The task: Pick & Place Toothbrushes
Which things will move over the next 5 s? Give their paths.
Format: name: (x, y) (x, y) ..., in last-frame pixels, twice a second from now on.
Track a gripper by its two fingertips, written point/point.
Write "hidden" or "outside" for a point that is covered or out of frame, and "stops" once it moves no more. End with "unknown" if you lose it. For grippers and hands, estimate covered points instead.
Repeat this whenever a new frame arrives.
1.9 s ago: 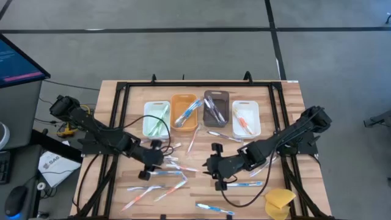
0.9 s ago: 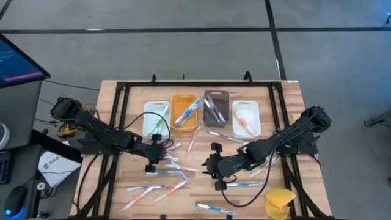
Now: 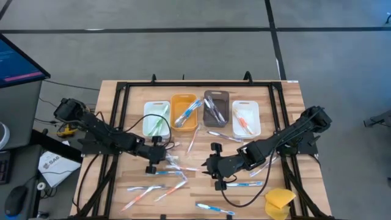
orange wrapped toothbrush: (160, 156) (162, 157) (166, 155) (166, 146) (161, 149) (161, 153) (164, 156) (169, 159) (169, 159) (170, 159) (180, 159)
robot's left gripper: (165, 156)/(164, 159) (165, 158)/(165, 159) (172, 158)/(172, 159) (172, 146)/(172, 147) (171, 151)/(171, 152) (170, 155)/(170, 156) (177, 159)/(177, 160) stops
robot's right gripper: (203, 172)/(202, 167) (203, 172)/(202, 166) (202, 172)/(202, 166) (200, 170)/(200, 164) (196, 177)/(195, 171) (181, 175)/(180, 163) (175, 168)/(175, 156) (171, 165)/(171, 153) (170, 165)/(171, 152) (169, 161)/(169, 158) (170, 161)/(170, 160)

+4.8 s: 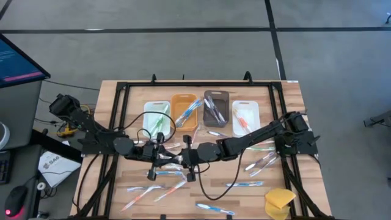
orange wrapped toothbrush: (171, 159) (194, 159) (215, 156) (228, 141) (241, 123) (245, 120) stops
robot's right gripper: (169, 161)/(169, 160) (176, 161)/(176, 160) (204, 154)/(205, 153) (231, 142)/(232, 141) (240, 136)/(240, 136) (245, 126)/(245, 125) (249, 125)/(250, 124) (246, 122)/(246, 122) (248, 125)/(249, 124) (250, 128)/(250, 127) (252, 125)/(252, 125)

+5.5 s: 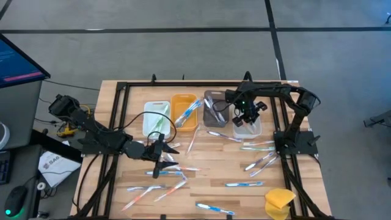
robot's right gripper: (252, 124)/(253, 124) (251, 125)/(255, 122) (250, 127)/(256, 121) (239, 125)/(244, 119) (245, 141)/(248, 132) (248, 153)/(251, 144) (250, 157)/(253, 148) (245, 160)/(248, 151) (241, 165)/(243, 155) (240, 172)/(240, 162) (239, 182)/(238, 172)

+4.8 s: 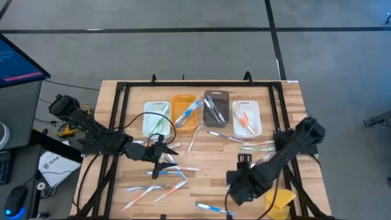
blue wrapped toothbrush: hidden hidden hidden hidden (244, 184) (244, 184) (243, 183) (232, 180) (212, 178) (194, 177) (177, 176)
robot's left gripper: (178, 155)/(177, 164) (178, 155)/(177, 164) (178, 155)/(177, 165) (178, 155)/(177, 164) (178, 155)/(177, 164) (178, 155)/(177, 164) (178, 155)/(177, 164) (178, 155)/(177, 165) (177, 155)/(176, 164) (176, 165)/(172, 175) (177, 165)/(173, 175)
robot's right gripper: (239, 180)/(239, 170) (235, 187)/(234, 177) (231, 191)/(230, 181) (235, 188)/(234, 179) (234, 186)/(234, 177) (234, 181)/(234, 178) (233, 180)/(233, 179) (218, 179)/(218, 179) (204, 178)/(204, 178) (183, 186)/(183, 185) (173, 178)/(172, 177)

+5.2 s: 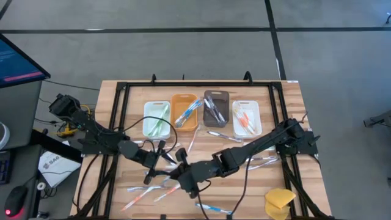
blue wrapped toothbrush: (170, 175) (167, 171) (167, 170) (167, 169) (171, 154) (174, 139) (178, 124) (187, 109) (190, 108) (188, 109) (186, 111)
robot's left gripper: (177, 164)/(173, 174) (179, 160)/(175, 170) (178, 163)/(176, 168) (177, 166)/(177, 167) (177, 166)/(176, 167) (180, 149)/(180, 149) (179, 127)/(179, 127) (188, 111)/(189, 111) (190, 111)/(190, 111) (186, 113)/(187, 113) (183, 114)/(184, 115)
robot's right gripper: (168, 176)/(168, 175) (165, 172)/(164, 171) (165, 172)/(164, 171) (168, 172)/(167, 167) (183, 174)/(183, 164) (208, 177)/(210, 167) (215, 170)/(217, 162) (214, 166)/(217, 158) stops

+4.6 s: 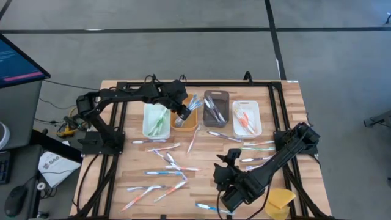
robot's left gripper: (186, 113)/(187, 113) (183, 114)/(184, 115) (184, 114)/(185, 115) (183, 112)/(186, 114) (187, 115)/(190, 119) (188, 113)/(190, 118) (178, 135)/(178, 141) (174, 146)/(173, 153) stops
robot's right gripper: (215, 162)/(217, 155) (215, 163)/(217, 155) (215, 163)/(217, 155) (215, 163)/(217, 155) (219, 169)/(221, 161) (227, 180)/(227, 172) (215, 196)/(214, 186) (202, 174)/(203, 165) (193, 178)/(191, 170) (189, 177)/(187, 170) (189, 172)/(188, 164)

